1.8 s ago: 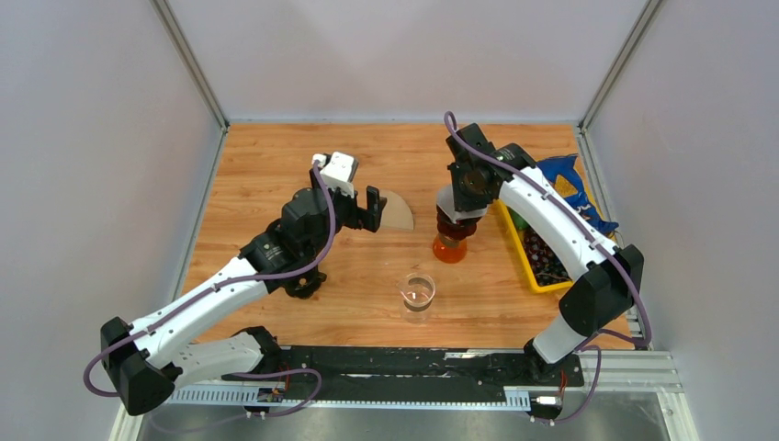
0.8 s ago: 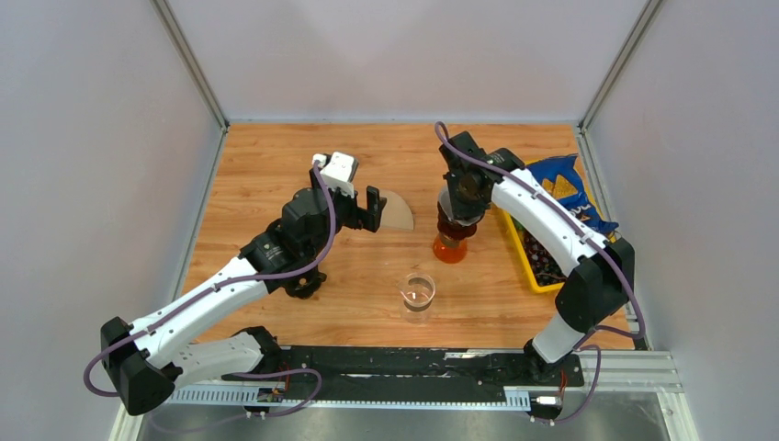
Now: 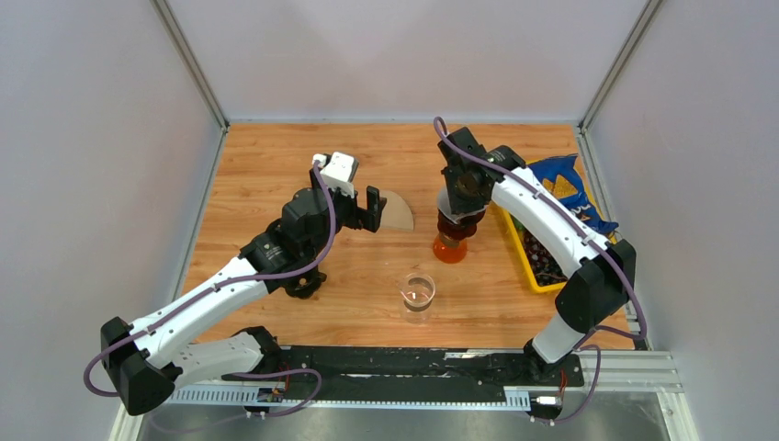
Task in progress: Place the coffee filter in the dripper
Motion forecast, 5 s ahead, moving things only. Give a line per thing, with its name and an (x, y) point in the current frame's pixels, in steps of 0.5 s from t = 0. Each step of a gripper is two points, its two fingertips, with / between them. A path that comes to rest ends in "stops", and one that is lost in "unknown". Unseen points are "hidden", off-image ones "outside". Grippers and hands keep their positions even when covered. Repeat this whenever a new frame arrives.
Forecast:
robot's left gripper: (349, 185)/(385, 198) (349, 185)/(385, 198) (349, 185)/(385, 198) (349, 187)/(384, 200) (350, 187)/(385, 200) (350, 188)/(385, 201) (351, 188)/(385, 201) (351, 188)/(386, 201) (352, 189)/(387, 202) (351, 189)/(386, 202) (323, 199)/(361, 202)
robot's right gripper: (458, 211)/(465, 209) (457, 221)/(464, 220) (456, 221)/(463, 219) (456, 220)/(463, 219) (454, 209)/(465, 207) (454, 200)/(472, 197) (457, 185)/(497, 180) (477, 192)/(519, 192) (482, 204)/(523, 206) (483, 204)/(524, 205) (492, 175)/(534, 179)

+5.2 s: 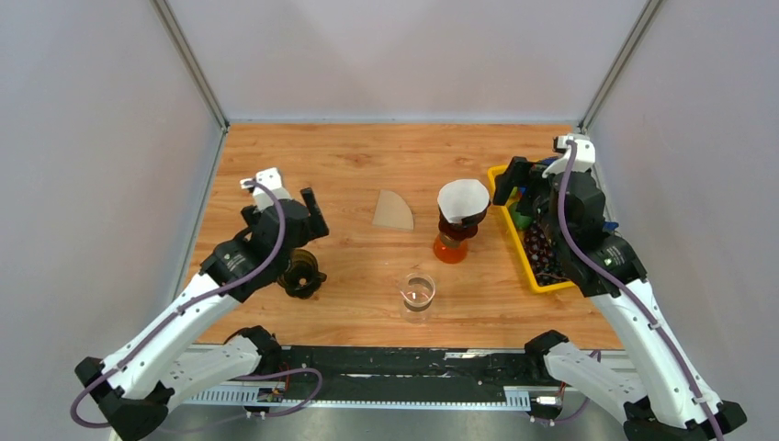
dark olive translucent dripper: (301, 273) (301, 273) (301, 273) (301, 273) (307, 267) (318, 249) (356, 240) (398, 259) (412, 272) (416, 278) (419, 279)
robot's left gripper: (281, 224)/(318, 213) (249, 278)/(281, 255) (261, 283)/(287, 262) (273, 279)/(286, 268) (283, 270)/(284, 269) (294, 254)/(294, 254) (341, 229)/(341, 229) (387, 243)/(387, 243) (403, 256)/(403, 256) (406, 260)/(406, 260) (403, 259)/(412, 265)

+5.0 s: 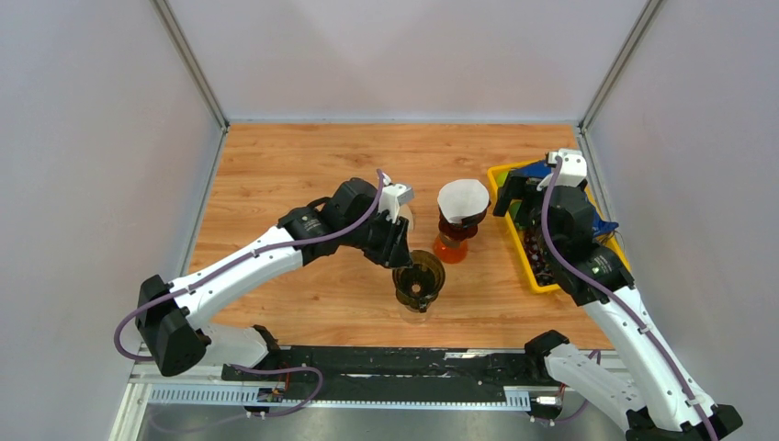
brown paper coffee filter: (392, 212) (392, 212) (392, 212) (392, 212) (392, 213) (392, 214) (390, 215) (383, 217) (369, 214) (370, 212) (385, 217)
robot's left gripper: (403, 259)/(413, 265) (399, 249)/(422, 265) (367, 211)/(398, 222) (338, 213)/(371, 213) (366, 205)/(396, 203) (372, 208)/(400, 208) (376, 210)/(388, 210) (379, 215)/(380, 215) (359, 199)/(359, 199) (358, 197)/(358, 197) (376, 208)/(376, 208)
robot's right gripper: (501, 189)/(543, 193) (502, 189)/(544, 193) (508, 187)/(551, 193) (508, 187)/(551, 194) (508, 188)/(551, 194) (507, 190)/(550, 195) (507, 190)/(550, 195) (507, 190)/(550, 195) (503, 190)/(546, 195) (456, 189)/(490, 179) (403, 229)/(427, 204)

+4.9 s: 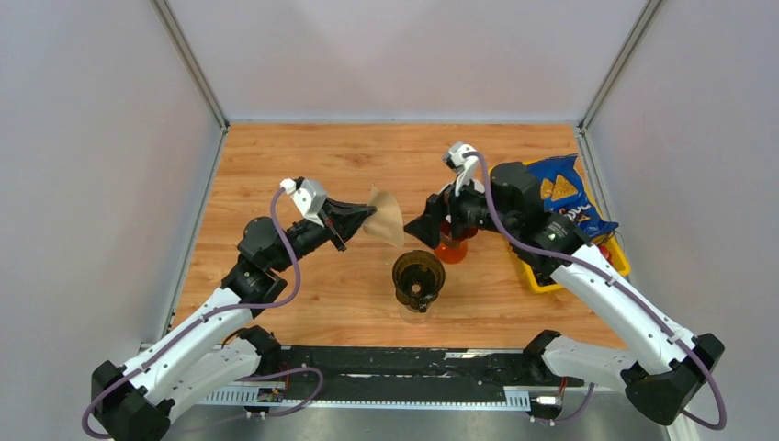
brown paper coffee filter: (385, 217) (391, 222) (391, 222) (391, 222) (391, 223) (393, 228) (395, 221) (392, 211) (399, 175) (402, 162) (398, 167)
robot's left gripper: (375, 207)/(375, 207) (380, 214)/(380, 214) (381, 214)/(381, 214) (381, 214)/(381, 214) (383, 214)/(383, 214) (385, 217)/(385, 217) (386, 216)/(386, 216) (372, 188)/(392, 219) (366, 157)/(394, 171) (370, 163)/(402, 168) (364, 165)/(391, 164)
robot's right gripper: (406, 226)/(430, 202) (409, 221)/(436, 196) (411, 222)/(439, 196) (413, 221)/(441, 196) (405, 230)/(430, 203) (398, 235)/(415, 211) (401, 225)/(401, 225) (402, 222)/(402, 222) (412, 182)/(412, 182) (411, 177)/(411, 177) (411, 176)/(411, 176)

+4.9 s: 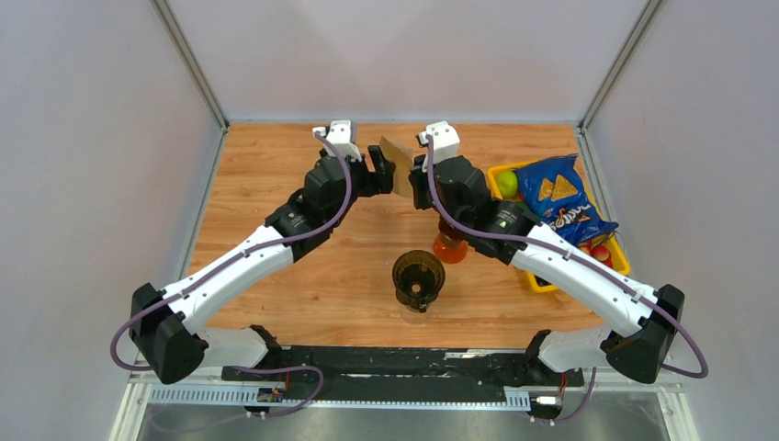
brown paper coffee filter: (399, 166) (392, 173) (397, 177) (398, 172) (414, 195) (423, 243) (425, 271) stops
robot's left gripper: (364, 164)/(394, 164) (370, 166)/(378, 165) (370, 170)/(377, 169) (366, 175)/(398, 178) (340, 175)/(370, 190) (333, 185)/(366, 186) (334, 189)/(367, 189) (335, 192)/(368, 192) stops
robot's right gripper: (411, 176)/(411, 176) (408, 178)/(408, 178) (417, 173)/(417, 173) (417, 172)/(417, 172) (434, 185)/(434, 185) (444, 255)/(444, 255) (442, 271)/(445, 270) (434, 263)/(449, 256) (426, 254)/(433, 249) (418, 281)/(423, 276) (415, 285)/(421, 279)

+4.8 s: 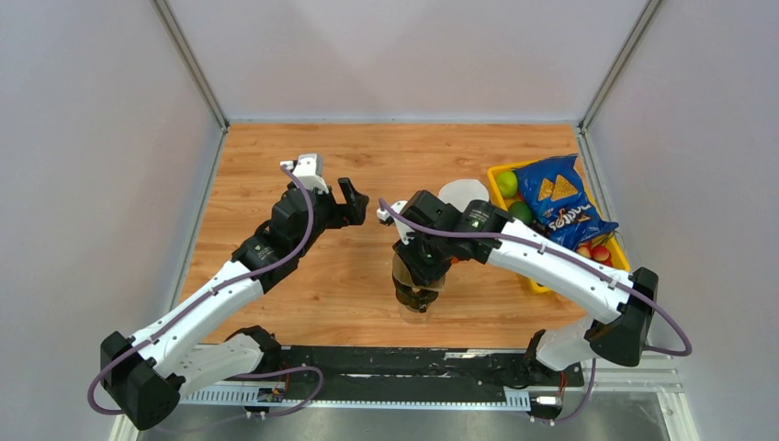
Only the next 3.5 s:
robot's left gripper: (333, 198)/(366, 196) (333, 198)/(367, 197) (333, 198)/(366, 197) (333, 199)/(366, 197) (332, 200)/(365, 197) (330, 200)/(363, 197) (326, 200)/(359, 196) (296, 198)/(330, 188)
robot's right gripper: (416, 282)/(421, 276) (415, 288)/(421, 281) (416, 289)/(422, 282) (414, 288)/(424, 277) (412, 287)/(422, 276) (411, 273)/(422, 261) (449, 194)/(491, 185) (546, 192)/(581, 212)

